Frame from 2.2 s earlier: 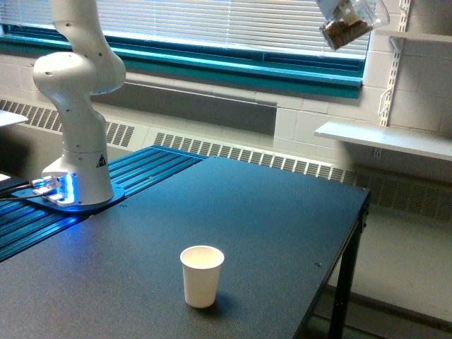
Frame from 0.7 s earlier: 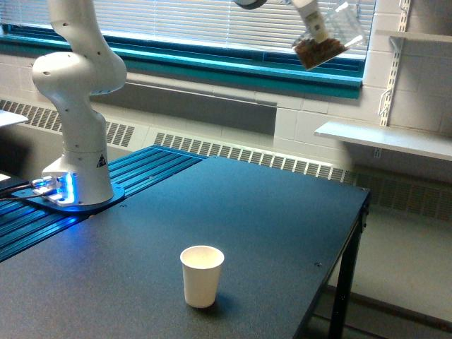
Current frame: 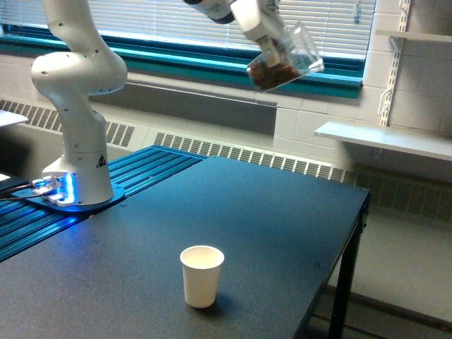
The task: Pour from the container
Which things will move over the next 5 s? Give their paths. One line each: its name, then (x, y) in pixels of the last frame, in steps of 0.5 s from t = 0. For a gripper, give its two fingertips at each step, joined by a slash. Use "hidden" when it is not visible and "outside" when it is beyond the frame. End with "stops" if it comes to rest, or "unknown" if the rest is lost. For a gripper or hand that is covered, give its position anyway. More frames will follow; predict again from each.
clear plastic cup: (287, 60) (247, 88) (229, 111) (210, 134) (198, 153) (188, 170) (182, 185) (180, 194) (180, 202) (181, 207) (181, 212)
brown almonds: (272, 75) (233, 102) (215, 123) (196, 143) (186, 160) (178, 174) (174, 188) (173, 197) (172, 203) (172, 209) (174, 215)
gripper: (284, 71)/(285, 71) (243, 100)/(245, 100) (214, 120)/(217, 121) (204, 144)/(207, 144) (191, 161)/(194, 161) (180, 177)/(184, 177) (175, 189)/(178, 189) (172, 199)/(175, 198) (172, 206)/(176, 205) (172, 211)/(175, 211) (172, 214)/(176, 214)

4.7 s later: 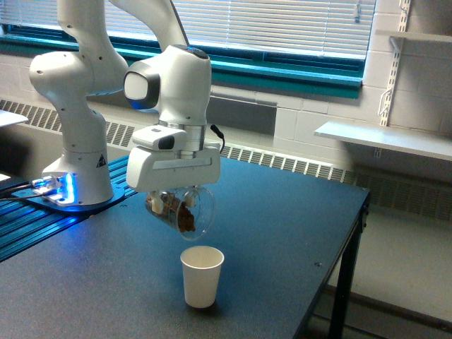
brown almonds: (172, 211) (175, 218) (177, 218) (179, 219) (178, 220) (174, 222) (178, 227) (179, 230) (180, 233) (182, 239) (185, 245)

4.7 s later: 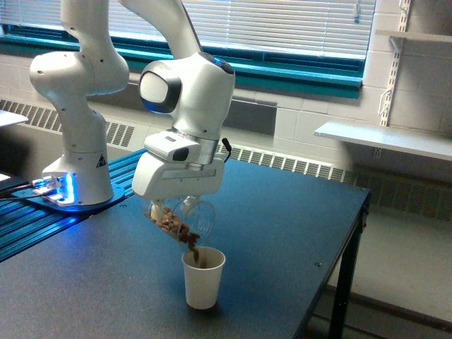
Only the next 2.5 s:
brown almonds: (183, 241) (187, 248) (190, 254) (194, 261) (197, 268) (201, 274)

